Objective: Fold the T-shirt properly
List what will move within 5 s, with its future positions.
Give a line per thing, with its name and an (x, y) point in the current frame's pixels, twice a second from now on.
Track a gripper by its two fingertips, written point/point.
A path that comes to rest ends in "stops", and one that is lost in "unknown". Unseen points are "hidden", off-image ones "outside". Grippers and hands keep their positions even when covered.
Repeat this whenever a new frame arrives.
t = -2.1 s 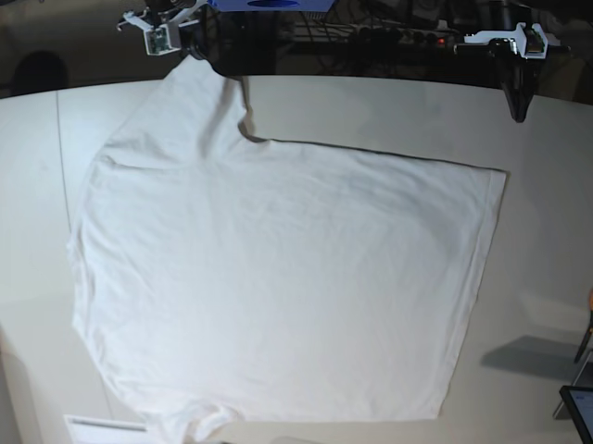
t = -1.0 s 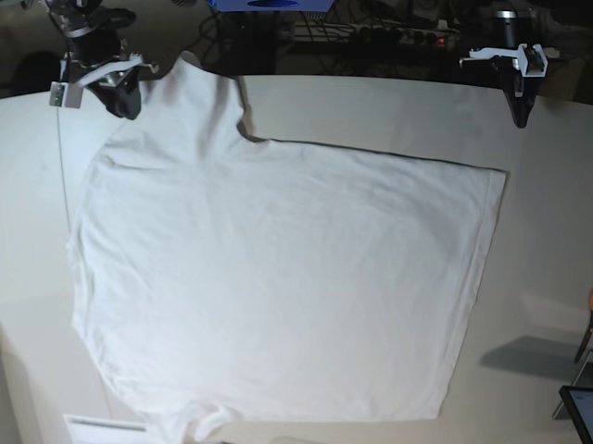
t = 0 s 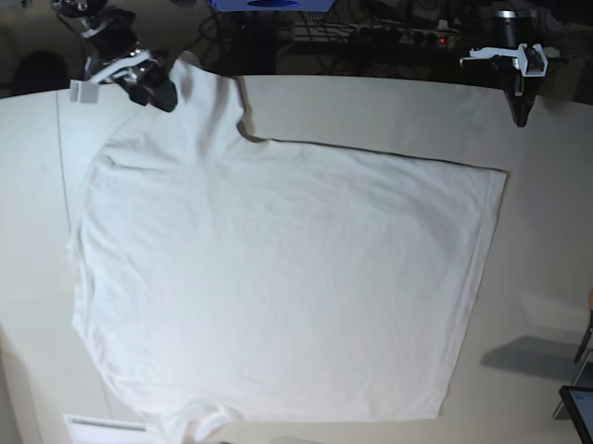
white T-shirt: (271, 269) (271, 269) (271, 269) (271, 269) (271, 269) (271, 269) (271, 269) (275, 269) (278, 284) (278, 300) (275, 307)
robot's left gripper: (517, 119)/(517, 119) (517, 115)/(517, 115) (505, 123)/(478, 124) (521, 136)/(492, 151) (509, 155)/(493, 176) (497, 174)/(481, 193) (468, 186)/(467, 186) (471, 177)/(470, 178) (492, 198)/(492, 199) (490, 218)/(489, 219) (487, 233)/(486, 234)
robot's right gripper: (177, 105)/(159, 100) (183, 104)/(181, 103) (165, 110)/(164, 110) (167, 110)/(166, 110) (168, 110)/(167, 110) (165, 112)/(164, 112) (165, 112)/(164, 112) (146, 138)/(145, 138) (138, 196)/(137, 196) (119, 232)/(117, 232) (124, 243)/(123, 243)

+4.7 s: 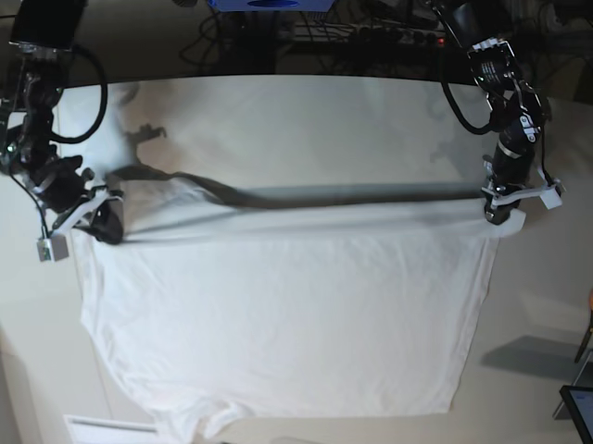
white T-shirt: (277, 302) (274, 310) stops
robot's left gripper: (489, 218)/(489, 218) (472, 246)/(472, 247) (460, 259)/(460, 260) (466, 269)/(465, 270) (461, 270)/(460, 271) (464, 266)/(463, 267) (464, 265)/(463, 266) (464, 266)/(463, 266) (464, 266)/(463, 266) (465, 268)/(464, 269) (477, 277)/(458, 292)
robot's right gripper: (120, 236)/(119, 236) (122, 251)/(121, 251) (123, 259)/(121, 259) (136, 274)/(134, 274) (135, 291)/(114, 287) (137, 244)/(115, 238) (169, 227)/(149, 219) (181, 231)/(162, 222) (170, 257)/(169, 256) (173, 291)/(172, 291) (174, 317)/(173, 317)

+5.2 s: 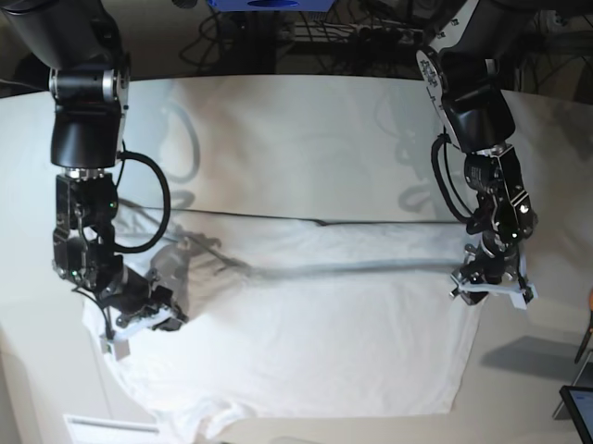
robot's left gripper: (480, 283)/(460, 298) (491, 291)/(471, 306) (490, 272)/(469, 286) (490, 250)/(468, 262) (490, 248)/(469, 261) (497, 249)/(475, 262) (497, 245)/(475, 257) (500, 242)/(478, 254) (502, 248)/(480, 260) stops
robot's right gripper: (184, 324)/(183, 323) (200, 338)/(199, 337) (184, 370)/(170, 366) (167, 290)/(152, 285) (199, 273)/(185, 269) (199, 272)/(185, 268) (169, 262)/(156, 255) (170, 267)/(157, 260) (187, 276)/(174, 270) (184, 289)/(184, 289) (203, 311)/(202, 311)

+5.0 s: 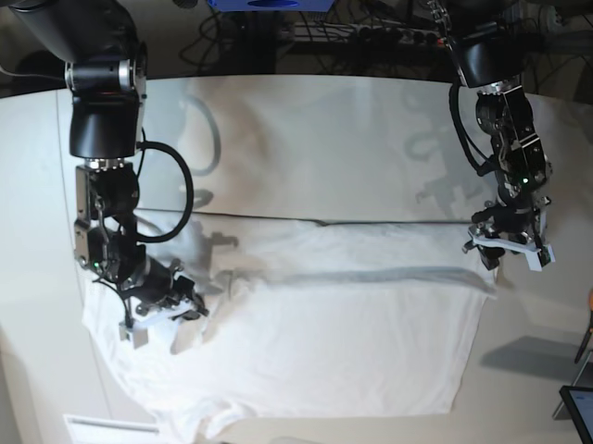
white T-shirt: (273, 314) (273, 314) (273, 314) (273, 314) (273, 314) (274, 314) (270, 309) (264, 300) (257, 285) (250, 264) (248, 246)
robot's left gripper: (503, 249)/(481, 261) (503, 250)/(480, 263) (510, 268)/(486, 280) (467, 283)/(456, 281) (484, 243)/(484, 243) (484, 268)/(484, 268) (459, 256)/(458, 256) (446, 236)/(446, 236) (430, 214)/(430, 214) (429, 191)/(429, 191) (439, 170)/(439, 170)
robot's right gripper: (203, 311)/(202, 311) (234, 318)/(220, 312) (182, 298)/(166, 298) (157, 255)/(137, 258) (155, 237)/(136, 240) (154, 252)/(135, 255) (150, 254)/(132, 256) (122, 236)/(104, 237) (103, 213)/(86, 213) (97, 186)/(79, 186) (96, 170)/(78, 169)

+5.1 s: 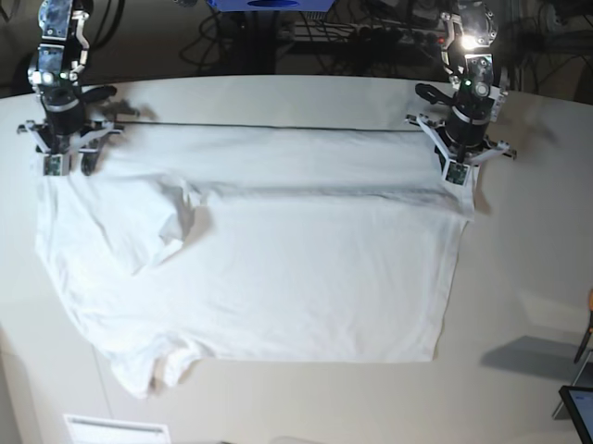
white T-shirt: (247, 242) (247, 236) (245, 232) (242, 230) (242, 230) (242, 229) (243, 228) (245, 222) stops
robot's left gripper: (445, 164)/(444, 164) (445, 154)/(445, 154) (453, 151)/(453, 151) (467, 155)/(467, 155) (464, 133)/(463, 133) (464, 157)/(464, 157) (448, 162)/(447, 162) (453, 157)/(453, 157) (454, 157)/(454, 157) (478, 208)/(478, 208) (511, 248)/(475, 246)
robot's right gripper: (94, 164)/(76, 163) (93, 153)/(75, 152) (92, 148)/(74, 147) (89, 159)/(70, 158) (89, 157)/(70, 156) (89, 157)/(70, 156) (89, 157)/(70, 156) (89, 150)/(70, 150) (86, 155)/(67, 156) (79, 240)/(58, 241) (85, 311)/(66, 312)

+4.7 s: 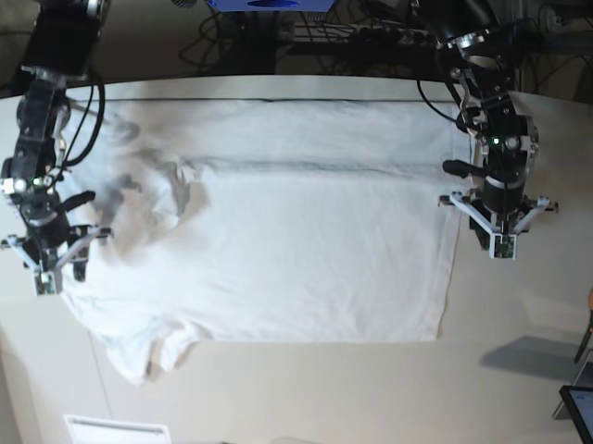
robot's left gripper: (494, 236)/(483, 235) (515, 259)/(478, 256) (526, 264)/(490, 261) (532, 254)/(496, 250) (532, 253)/(497, 250) (522, 266)/(487, 264) (460, 319)/(429, 327) (458, 309)/(429, 320) (432, 317)/(403, 326) (418, 317)/(415, 318) (425, 331)/(422, 331)
robot's right gripper: (87, 275)/(68, 276) (88, 336)/(57, 335) (98, 328)/(71, 317) (96, 313)/(68, 304) (91, 312)/(62, 305) (91, 309)/(88, 309) (90, 309)/(88, 308) (90, 309)/(87, 308) (90, 308)/(87, 308) (90, 312)/(88, 311) (74, 328)/(71, 327)

